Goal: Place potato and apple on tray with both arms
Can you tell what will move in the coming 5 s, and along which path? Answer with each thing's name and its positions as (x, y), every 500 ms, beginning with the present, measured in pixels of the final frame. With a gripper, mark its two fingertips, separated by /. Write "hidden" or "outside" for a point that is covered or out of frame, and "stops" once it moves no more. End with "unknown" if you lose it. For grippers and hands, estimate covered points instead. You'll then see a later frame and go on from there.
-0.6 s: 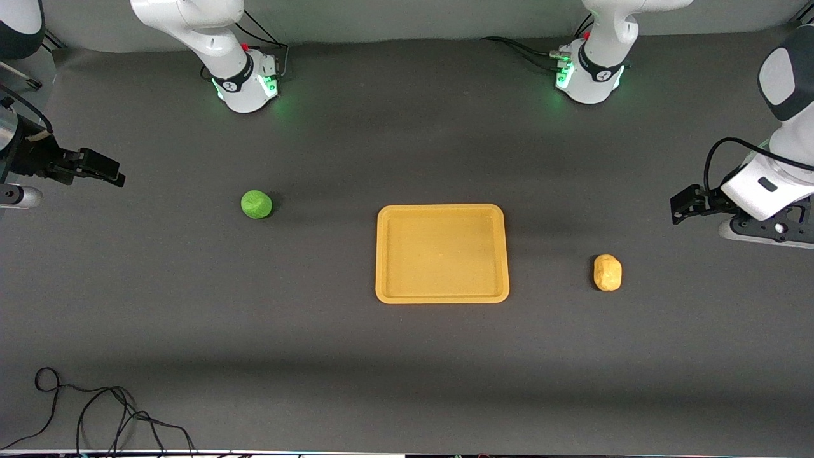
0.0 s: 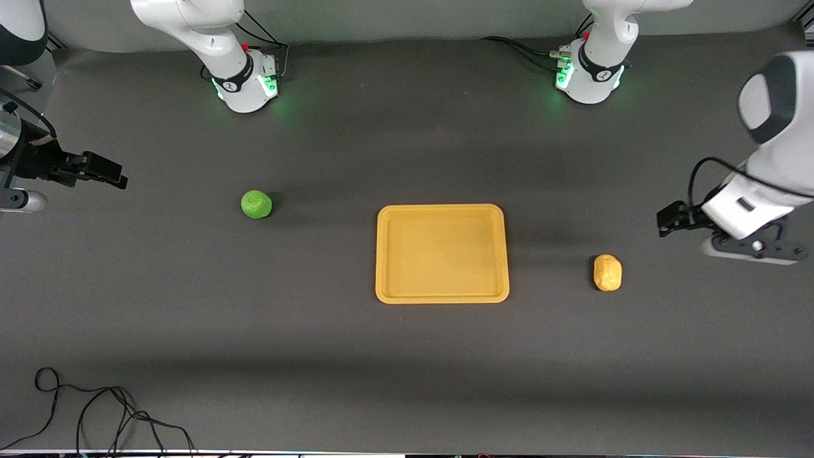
green apple: (257, 204) (257, 204) (257, 204) (257, 204) (257, 204) (257, 204) (257, 204) (257, 204) (255, 203) (231, 203) (207, 202)
yellow potato: (608, 272) (608, 272) (607, 274) (569, 274) (507, 262) (494, 261) (488, 260) stops
robot's left gripper: (663, 232)/(712, 238) (602, 270)/(641, 276) (592, 271)/(623, 277) (555, 282)/(577, 283) (492, 261)/(513, 261) (485, 257)/(506, 258) (480, 256)/(514, 257) (571, 230)/(615, 230) (691, 195)/(748, 196) (718, 191)/(774, 195) (707, 184)/(763, 190)
robot's right gripper: (77, 182)/(124, 184) (77, 185)/(124, 187) (81, 187)/(128, 188) (138, 170)/(183, 167) (165, 136)/(206, 134) (185, 166)/(222, 164) (220, 199)/(252, 198) (240, 206)/(270, 204) (246, 207)/(270, 206) (232, 207)/(257, 206) (183, 194)/(214, 191)

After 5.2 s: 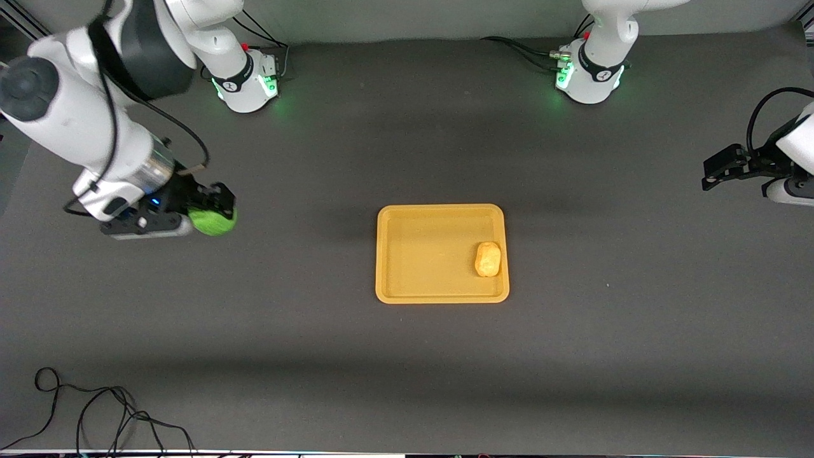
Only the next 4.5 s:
green apple: (212, 214) (339, 241) (430, 227) (441, 249) (437, 261) stops
robot's left gripper: (706, 186)/(761, 191) (706, 186)/(762, 192) (702, 191)/(756, 197) (696, 196)/(748, 202) stops
robot's right gripper: (196, 217)/(228, 214) (324, 245)/(356, 247) (423, 222)/(452, 224) (425, 254)/(451, 256) (422, 262)/(451, 264) (402, 228)/(443, 233) (296, 216)/(344, 221) (143, 210)/(192, 210) (78, 210)/(125, 210) (68, 208)/(116, 209)

